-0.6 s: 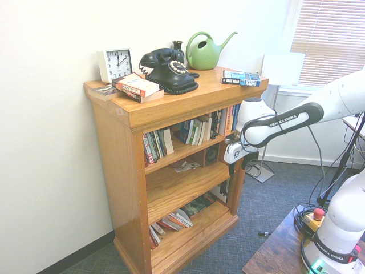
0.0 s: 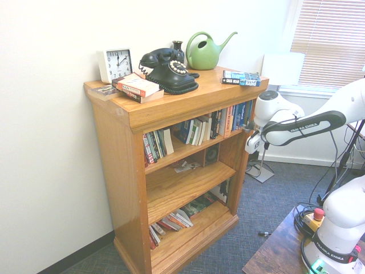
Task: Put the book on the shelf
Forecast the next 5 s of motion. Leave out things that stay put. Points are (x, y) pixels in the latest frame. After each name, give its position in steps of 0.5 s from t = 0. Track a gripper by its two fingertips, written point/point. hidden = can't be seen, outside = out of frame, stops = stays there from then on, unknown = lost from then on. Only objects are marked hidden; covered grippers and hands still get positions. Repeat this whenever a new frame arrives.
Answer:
blue paperback book: (241, 79) (241, 79) (241, 79) (241, 79) (241, 79) (241, 79) (240, 78) (239, 76) (249, 76) (265, 97) (257, 130)
robot gripper: (246, 160)/(255, 158) (248, 137)/(255, 128) (250, 113)/(254, 99) (251, 94)/(253, 75) (249, 90)/(250, 71) (247, 88)/(249, 70) (246, 86)/(248, 72) (246, 82)/(247, 72) (255, 81)/(257, 75) (270, 103)/(273, 99) (262, 138)/(265, 134)

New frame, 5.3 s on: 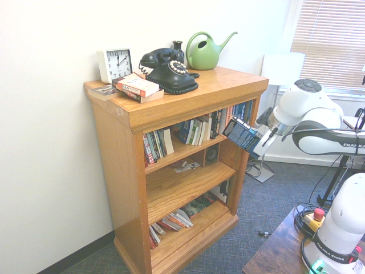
blue paperback book: (244, 136) (225, 141) (210, 140) (201, 136) (195, 138) (188, 138) (181, 139) (180, 138) (182, 140) stops
robot gripper: (248, 144)/(252, 141) (228, 149)/(233, 146) (213, 149)/(217, 146) (203, 144)/(208, 142) (196, 146)/(200, 143) (189, 146)/(194, 143) (183, 147)/(188, 144) (181, 146)/(187, 143) (180, 147)/(191, 142) (188, 152)/(201, 145) (200, 156)/(213, 149)

